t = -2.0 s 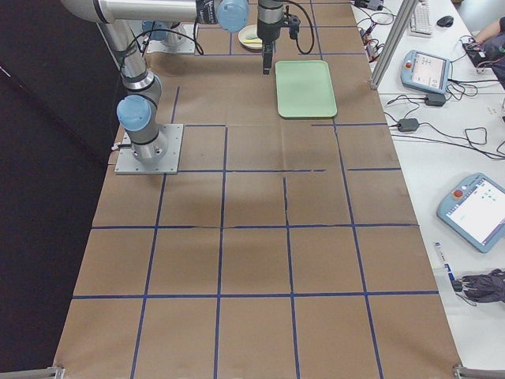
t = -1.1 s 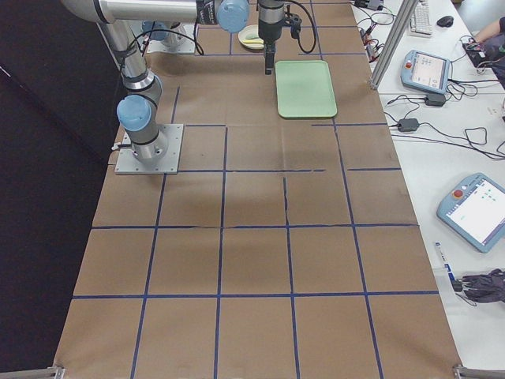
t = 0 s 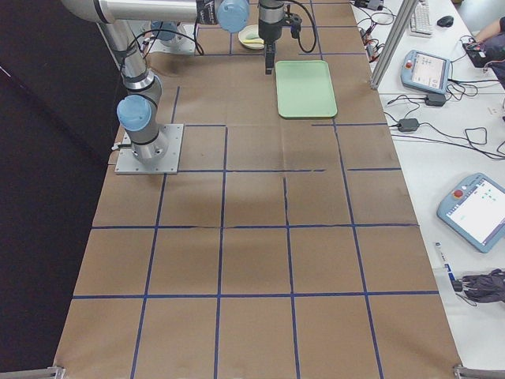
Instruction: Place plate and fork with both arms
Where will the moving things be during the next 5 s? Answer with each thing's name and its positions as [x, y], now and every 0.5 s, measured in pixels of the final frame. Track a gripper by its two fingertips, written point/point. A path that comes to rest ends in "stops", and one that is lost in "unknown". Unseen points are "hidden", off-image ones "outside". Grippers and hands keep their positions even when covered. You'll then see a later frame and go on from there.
yellow plastic fork: [255, 41] [255, 41] [255, 41] [255, 41] [255, 41] [255, 41] [255, 41] [255, 41] [257, 41] [259, 42] [265, 43]
robot's left gripper: outside/[260, 8] [259, 2]/[259, 10] [256, 8]/[256, 15] [254, 17]/[255, 21] [255, 22]/[256, 27] [255, 24]/[256, 27] [255, 26]/[256, 28] [255, 27]/[256, 28] [256, 27]/[256, 27] stops

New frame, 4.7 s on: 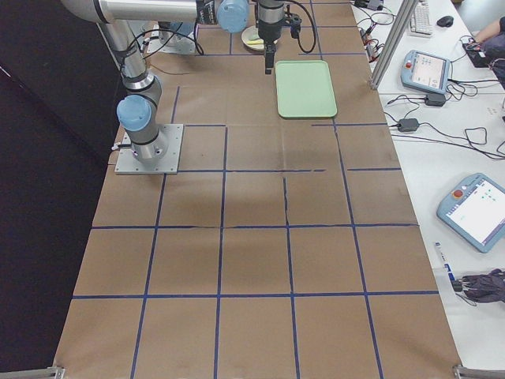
white round plate: [259, 38] [268, 40] [276, 43] [287, 49] [299, 58] [303, 66] [307, 74] [308, 78] [308, 80] stops
yellow plastic fork: [260, 42] [269, 45] [277, 48] [288, 54] [301, 63] [304, 71] [307, 80] [309, 84] [309, 87] stops
pale green spoon: [261, 36] [270, 39] [278, 42] [289, 48] [301, 57] [305, 65] [309, 73] [310, 78] [309, 80] stops
robot's left gripper: [257, 27]/[258, 27] [261, 28]/[261, 28] [269, 31]/[270, 31] [282, 37]/[282, 37] [295, 47]/[295, 48] [303, 58]/[303, 58] [304, 64]/[304, 64] [303, 67]/[303, 67] stops

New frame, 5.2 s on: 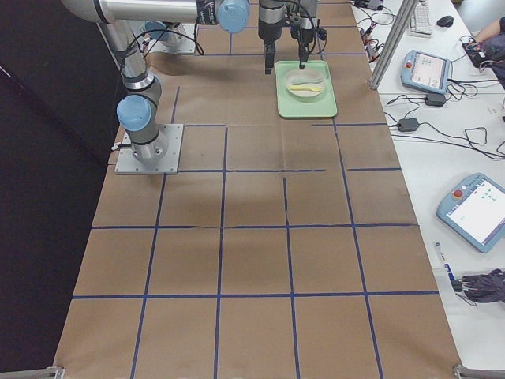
robot's left gripper: [300, 68]/[301, 69] [299, 59]/[301, 63] [281, 27]/[284, 34] outside/[263, 4] outside outside stops
robot's right gripper: [268, 58]/[268, 74] [268, 58]/[268, 74] [268, 58]/[268, 73] [271, 57]/[271, 73] [281, 56]/[281, 72] [293, 49]/[293, 64] [305, 46]/[305, 59] [307, 58]/[308, 70] [303, 71]/[304, 79] [302, 76]/[302, 82] [304, 81]/[304, 87]

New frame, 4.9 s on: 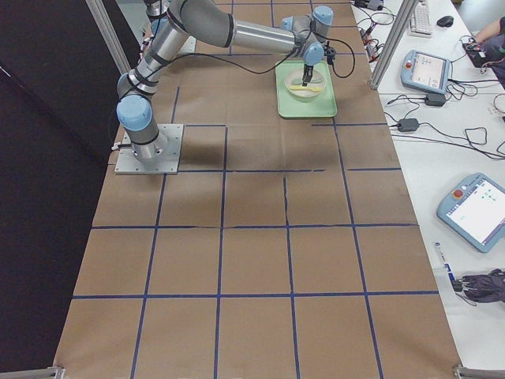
yellow plastic fork: [305, 88] [305, 88] [306, 88] [306, 88] [307, 85] [309, 80] [310, 85] [312, 95] [310, 101] [308, 106] [308, 109]
robot's right gripper: [304, 80]/[304, 85] [304, 83]/[304, 89] [303, 86]/[303, 91] [304, 87]/[304, 90] [304, 87]/[304, 89] [307, 81]/[307, 83] [309, 78]/[309, 81] [310, 93]/[310, 95] [305, 105]/[305, 108] [307, 103]/[307, 110] [309, 87]/[309, 100]

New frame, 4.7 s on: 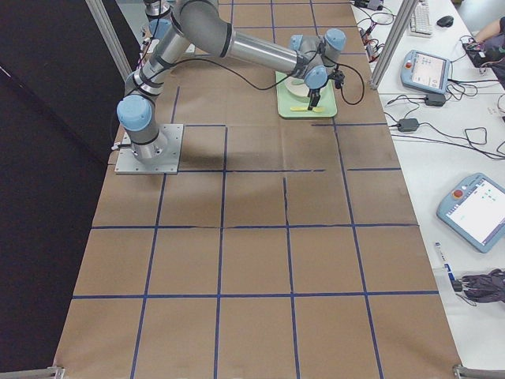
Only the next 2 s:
robot's right gripper: [309, 97]/[309, 108] [306, 79]/[307, 93] [287, 65]/[288, 80] [267, 57]/[267, 73] [263, 58]/[262, 74]

